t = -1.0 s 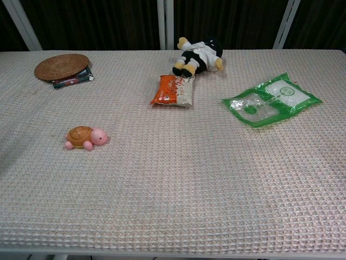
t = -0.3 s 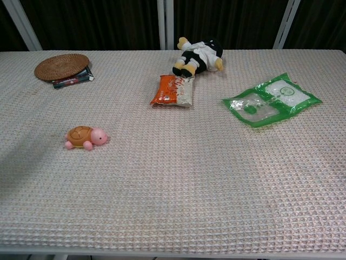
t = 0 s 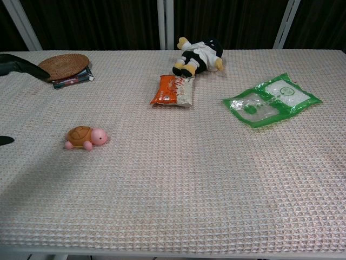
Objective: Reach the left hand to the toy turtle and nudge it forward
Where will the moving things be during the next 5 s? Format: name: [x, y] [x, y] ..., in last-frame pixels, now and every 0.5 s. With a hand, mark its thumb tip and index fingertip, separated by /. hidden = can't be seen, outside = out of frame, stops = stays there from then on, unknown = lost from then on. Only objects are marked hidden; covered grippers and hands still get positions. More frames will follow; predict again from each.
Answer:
toy turtle with brown shell and pink head: [85, 138] [85, 138] [85, 138] [85, 138] [86, 137] [82, 139] [81, 136] [84, 138] [80, 135] [79, 136] [79, 142]
left robot hand: [14, 140]/[49, 76] [78, 151]/[98, 114] [77, 144]/[83, 125] [81, 142]/[79, 128] [82, 143]/[80, 127] [79, 148]/[79, 129] [80, 146]/[75, 129] [76, 150]/[84, 124] [78, 142]/[72, 129] [72, 142]/[69, 118] [42, 139]/[68, 71]

